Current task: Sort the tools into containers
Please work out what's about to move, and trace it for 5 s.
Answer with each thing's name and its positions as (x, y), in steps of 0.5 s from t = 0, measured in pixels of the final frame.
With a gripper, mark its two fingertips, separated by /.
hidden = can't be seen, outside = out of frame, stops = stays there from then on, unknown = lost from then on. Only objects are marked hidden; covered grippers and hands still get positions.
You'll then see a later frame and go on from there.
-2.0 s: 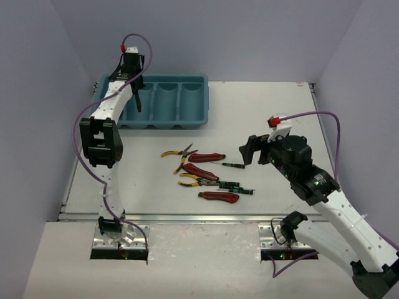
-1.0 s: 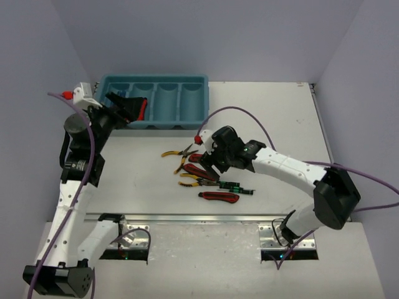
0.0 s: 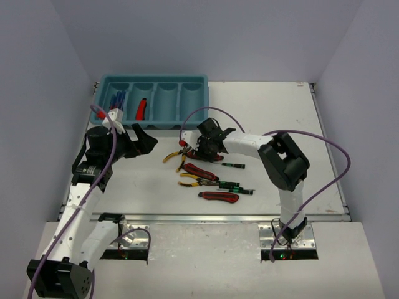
red and black utility knife: (205, 156) (205, 136) (202, 140) (200, 140) (162, 100) (145, 104) (141, 105) stops
robot's left gripper: (138, 142)/(157, 141) (156, 142)/(169, 140) (184, 125)/(194, 123) (195, 119)/(196, 118) (133, 59)/(136, 58) (130, 77)/(144, 77) (113, 68)/(134, 60) (137, 131)/(155, 128) (140, 139)/(158, 139) (141, 139)/(159, 140) (143, 140)/(161, 141)
robot's right gripper: (204, 159)/(205, 154) (206, 141)/(209, 135) (197, 141)/(202, 137) (192, 143)/(204, 134) (230, 138)/(252, 130) (232, 158)/(252, 149) (216, 186)/(228, 171) (203, 176)/(208, 168) (201, 172)/(206, 165) stops

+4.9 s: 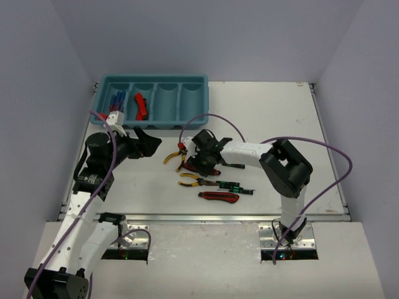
red and black utility knife: (202, 169) (206, 162) (194, 150) (192, 149) (170, 125) (148, 101) (141, 94) stops
red and black utility knife: (219, 197) (219, 197) (219, 197) (219, 197) (219, 197) (219, 197) (219, 197) (219, 197) (217, 197) (209, 180) (202, 162)
robot's left gripper: (143, 140)/(160, 140) (149, 142)/(164, 141) (175, 144)/(186, 141) (190, 136)/(192, 135) (140, 86)/(143, 85) (128, 88)/(144, 87) (111, 66)/(136, 60) (128, 117)/(149, 115) (132, 131)/(152, 132) (152, 145)/(166, 146) (180, 146)/(190, 147)
robot's right gripper: (201, 174)/(206, 166) (206, 166)/(209, 162) (192, 155)/(196, 152) (187, 157)/(197, 149) (223, 146)/(243, 136) (225, 163)/(243, 151) (216, 187)/(228, 172) (217, 204)/(220, 192) (214, 199)/(215, 194) (206, 177)/(209, 172) (196, 162)/(201, 158)

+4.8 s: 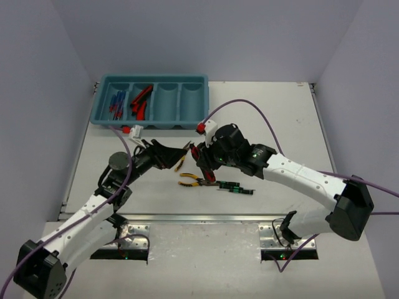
red and black utility knife: (203, 163) (200, 160) (190, 149) (160, 113) (137, 88) (146, 107) stops
green and black precision screwdriver: (229, 165) (229, 165) (229, 165) (229, 165) (229, 165) (229, 165) (229, 165) (229, 164) (231, 159) (203, 132) (172, 104)
robot's left gripper: (174, 148)/(185, 150) (189, 146)/(197, 147) (200, 143)/(201, 143) (163, 103)/(165, 103) (133, 70)/(136, 71) (135, 92)/(153, 93) (118, 72)/(137, 67) (137, 132)/(154, 132) (137, 139)/(156, 141) (130, 141)/(150, 140) (124, 140)/(145, 139)
robot's right gripper: (198, 162)/(202, 159) (193, 161)/(198, 158) (188, 160)/(203, 151) (220, 152)/(241, 142) (226, 165)/(246, 153) (224, 168)/(243, 155) (222, 162)/(240, 151) (227, 166)/(233, 157) (232, 161)/(232, 161) (208, 130)/(208, 130) (173, 102)/(173, 102)

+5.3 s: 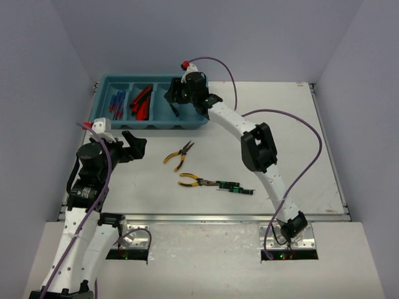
green and black precision screwdriver: (171, 104) (167, 111) (166, 112) (166, 112) (166, 112) (166, 112) (166, 112) (166, 112) (166, 112) hidden (166, 112)
green and black precision screwdriver: (224, 183) (224, 183) (224, 182) (223, 180) (223, 179) (226, 171) (216, 161) (203, 163) (198, 165) (197, 145) (174, 104)
green and black precision screwdriver: (237, 191) (237, 191) (237, 192) (237, 193) (236, 194) (235, 198) (233, 204) (231, 209) (224, 222) stops
robot's left gripper: (125, 141)/(146, 140) (125, 141)/(146, 141) (126, 141)/(147, 141) (128, 142)/(149, 142) (128, 142)/(149, 142) (129, 142)/(150, 142) (156, 149)/(169, 151) (187, 152)/(193, 158) (202, 155)/(203, 156) (203, 137)/(203, 137) (173, 89)/(174, 89)
robot's right gripper: (165, 95)/(174, 94) (182, 99)/(202, 97) (220, 166)/(232, 156) (233, 183)/(237, 177) (232, 184)/(235, 180) (234, 178)/(235, 176) (222, 160)/(223, 159) (203, 176)/(204, 176) (199, 176)/(199, 175) (201, 175)/(211, 166) (229, 168)/(249, 159)

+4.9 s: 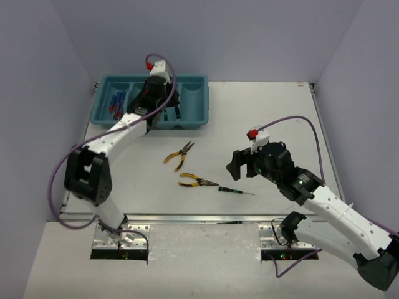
green and black precision screwdriver: (175, 103) (167, 105) (167, 107) (167, 110) (167, 110) (167, 110) (167, 110) hidden (167, 110) stops
green and black precision screwdriver: (235, 191) (235, 191) (235, 191) (234, 195) (235, 188) (221, 164) (211, 157) (200, 136) (173, 91) (166, 97) (166, 104)
robot's left gripper: (176, 93)/(176, 93) (160, 92)/(174, 92) (156, 109)/(175, 106) (154, 127)/(172, 126) (160, 135)/(175, 136) (203, 156)/(209, 169) (214, 154)/(217, 164) (208, 134)/(208, 134) (167, 89)/(168, 89) (157, 101)/(176, 99) (132, 103)/(152, 103)
robot's right gripper: (227, 166)/(247, 158) (228, 181)/(245, 168) (224, 188)/(233, 178) (226, 190)/(229, 186) (229, 183)/(230, 182) (220, 149)/(221, 149) (210, 150)/(211, 150) (218, 143)/(234, 138) (240, 149)/(262, 144) (229, 172)/(246, 160) (225, 204)/(231, 193)

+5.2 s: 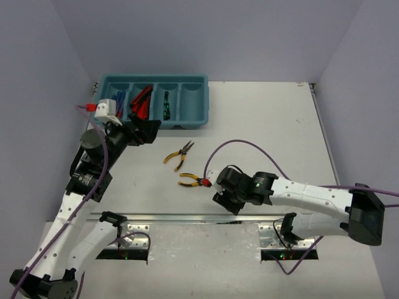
robot's left gripper: (139, 120)/(159, 121) (144, 145)/(164, 148) stops
robot's right gripper: (228, 209)/(232, 200) (227, 217)/(231, 209) (231, 223)/(232, 218) (229, 224)/(231, 219) (230, 224)/(231, 219) (230, 219)/(232, 215) (230, 221)/(231, 217) (230, 225)/(231, 221) (231, 221)/(231, 221) (231, 217)/(231, 217) (231, 213)/(232, 207)

